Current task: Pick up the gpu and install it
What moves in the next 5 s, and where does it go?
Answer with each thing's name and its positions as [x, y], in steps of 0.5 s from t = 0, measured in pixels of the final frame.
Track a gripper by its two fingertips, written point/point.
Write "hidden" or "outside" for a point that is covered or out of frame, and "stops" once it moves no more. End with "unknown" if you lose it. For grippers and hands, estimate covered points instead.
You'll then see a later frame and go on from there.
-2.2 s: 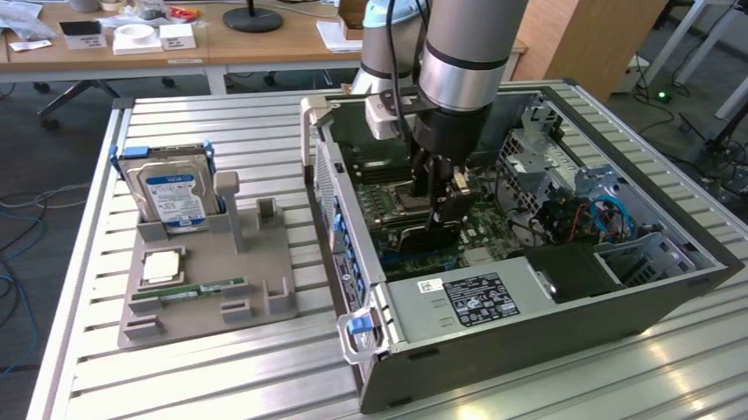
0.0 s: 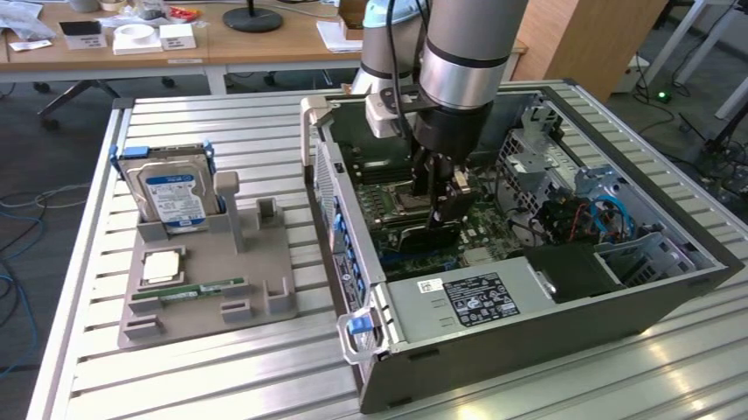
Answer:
black robot gripper: [434, 230]/[418, 196] [432, 226]/[420, 200] [430, 222]/[421, 203] [428, 218]/[423, 207] [427, 215]/[424, 210] [424, 217]/[422, 212] [422, 219]/[420, 215] [421, 220]/[419, 216] stops

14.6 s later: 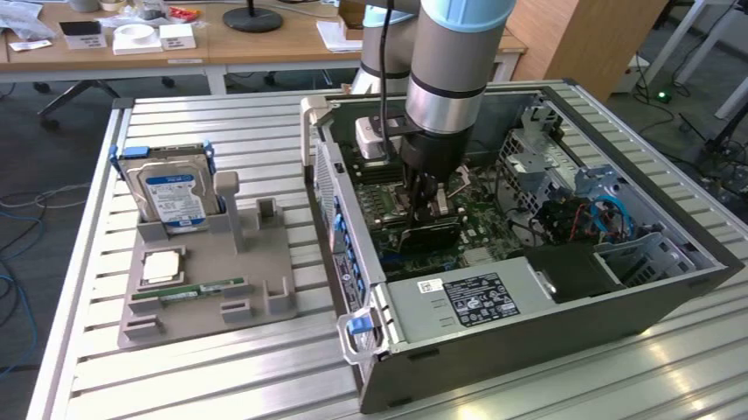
black robot gripper: [415, 228]/[413, 224] [415, 228]/[413, 224] [415, 226]/[413, 223] [416, 223]/[414, 220] [418, 220]/[415, 217] [419, 217]/[416, 214] [420, 213]/[418, 210] [423, 207]/[421, 204] [427, 199]/[424, 196] [429, 193]/[426, 189] [430, 189]/[428, 186]

